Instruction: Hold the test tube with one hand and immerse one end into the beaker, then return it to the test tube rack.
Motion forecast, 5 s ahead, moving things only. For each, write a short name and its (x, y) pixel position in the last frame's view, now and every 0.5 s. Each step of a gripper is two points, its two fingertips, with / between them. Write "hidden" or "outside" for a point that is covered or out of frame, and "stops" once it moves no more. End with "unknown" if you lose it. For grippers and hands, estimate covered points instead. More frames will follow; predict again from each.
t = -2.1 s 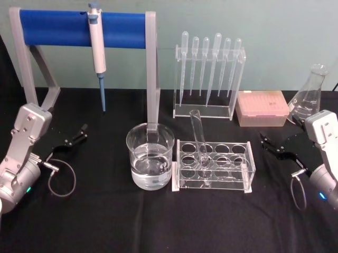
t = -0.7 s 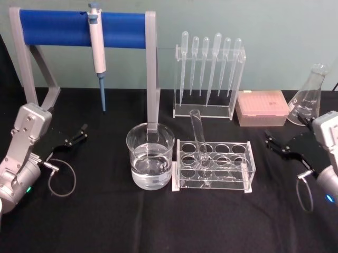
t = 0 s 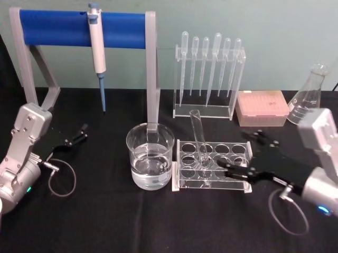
glass test tube: (201, 148) (201, 148) (201, 148) (202, 146) (207, 134) (212, 123) (217, 113) stops
robot's right gripper: (218, 163)/(241, 135) (193, 145)/(213, 121) (185, 147)/(204, 124) (187, 138)/(198, 124) (195, 126)/(200, 121) (207, 101)/(213, 96) (208, 97)/(214, 92) stops

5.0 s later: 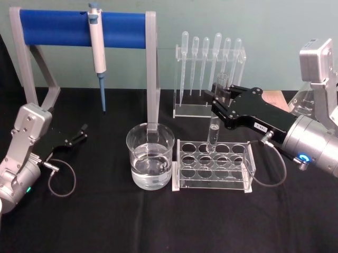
glass test tube: (217, 113) (217, 113) (217, 113) (217, 113) (205, 110) (175, 101) (156, 106) (153, 128) (151, 136) (151, 139) (151, 139)
robot's right gripper: (207, 97)/(213, 92) (207, 97)/(213, 92) (207, 97)/(213, 92) (207, 97)/(213, 92) (205, 94)/(211, 88) (165, 69)/(171, 63) (140, 93)/(146, 87) (142, 115)/(148, 109) (139, 125)/(144, 119) stops

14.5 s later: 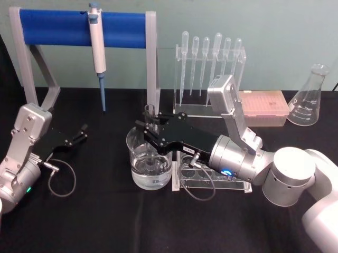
glass test tube: (151, 139) (150, 139) (150, 138) (154, 130) (177, 91) (204, 107) (209, 126) (207, 134) (205, 144) (203, 148) (202, 148)
robot's right gripper: (139, 126)/(144, 120) (139, 126)/(144, 120) (139, 126)/(144, 120) (138, 120)/(143, 113) (159, 72)/(165, 64) (202, 97)/(208, 90) (198, 111)/(204, 105) (197, 121)/(202, 115) (193, 131)/(199, 126) (195, 144)/(208, 129) (248, 153)/(276, 134)

